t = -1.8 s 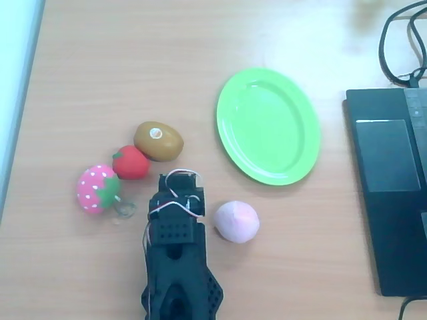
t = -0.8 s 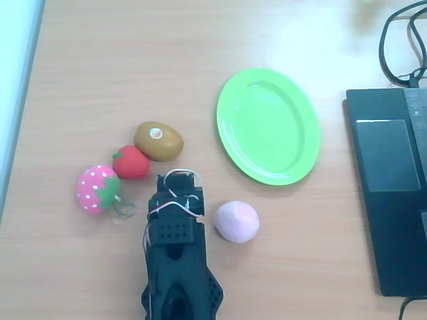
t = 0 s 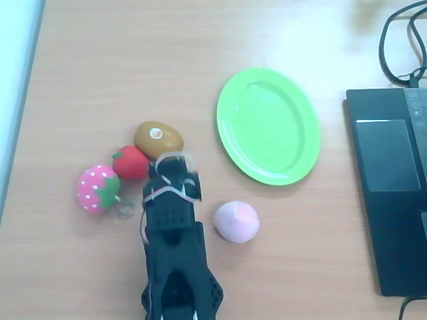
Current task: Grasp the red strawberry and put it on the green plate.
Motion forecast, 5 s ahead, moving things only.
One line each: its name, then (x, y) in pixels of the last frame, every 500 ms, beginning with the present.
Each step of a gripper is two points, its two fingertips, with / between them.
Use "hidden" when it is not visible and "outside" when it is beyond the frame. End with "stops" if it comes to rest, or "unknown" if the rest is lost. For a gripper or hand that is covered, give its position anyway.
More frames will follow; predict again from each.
red strawberry: (131, 163) (131, 163) (131, 163) (131, 163) (135, 166) (141, 171) (145, 176) (145, 176) (152, 180) (155, 182) (155, 182)
gripper: (176, 186)/(176, 186) (171, 145)/(143, 128) (178, 152)/(120, 132) (168, 169)/(116, 148) (166, 172)/(128, 153) (163, 174)/(129, 156) (164, 177)/(118, 151) (171, 188)/(131, 157) (174, 199)/(144, 169) (173, 199)/(150, 174) (170, 188)/(152, 167)

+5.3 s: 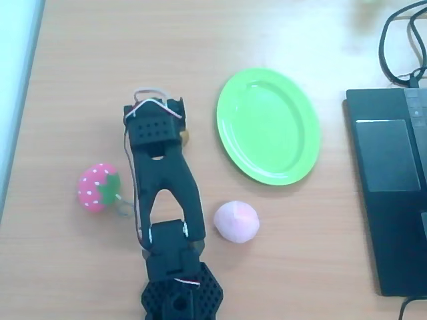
red strawberry: hidden (155, 141) (186, 163) (180, 164) (178, 162) (178, 162) (177, 162) (176, 162) (175, 162) hidden hidden
brown kiwi with sticker: (166, 135) (162, 129) (173, 126) (188, 124) (196, 125) (196, 125) (196, 125) hidden hidden hidden (192, 125)
pink strawberry keychain: (100, 189) (84, 190) (87, 186) stops
gripper: (164, 146)/(147, 124) (221, 126)/(215, 105) (245, 141)/(244, 118) (206, 164)/(180, 129) (186, 169)/(155, 138) (187, 178)/(161, 149) (191, 176)/(170, 148) (191, 180)/(175, 156) (190, 178)/(177, 158) (199, 147)/(190, 122) (245, 129)/(246, 104)

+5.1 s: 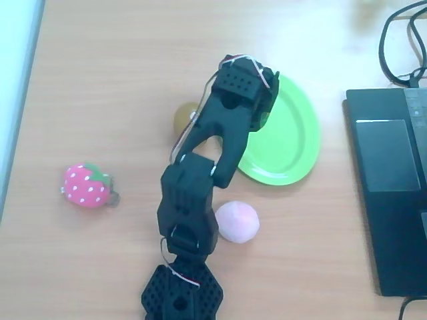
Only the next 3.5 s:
gripper: (249, 129)/(251, 105) (258, 123)/(261, 96) (269, 133)/(274, 106) (270, 137)/(278, 96) (236, 125)/(237, 90) (186, 130)/(186, 130) (183, 177)/(183, 177) (184, 199)/(184, 199)

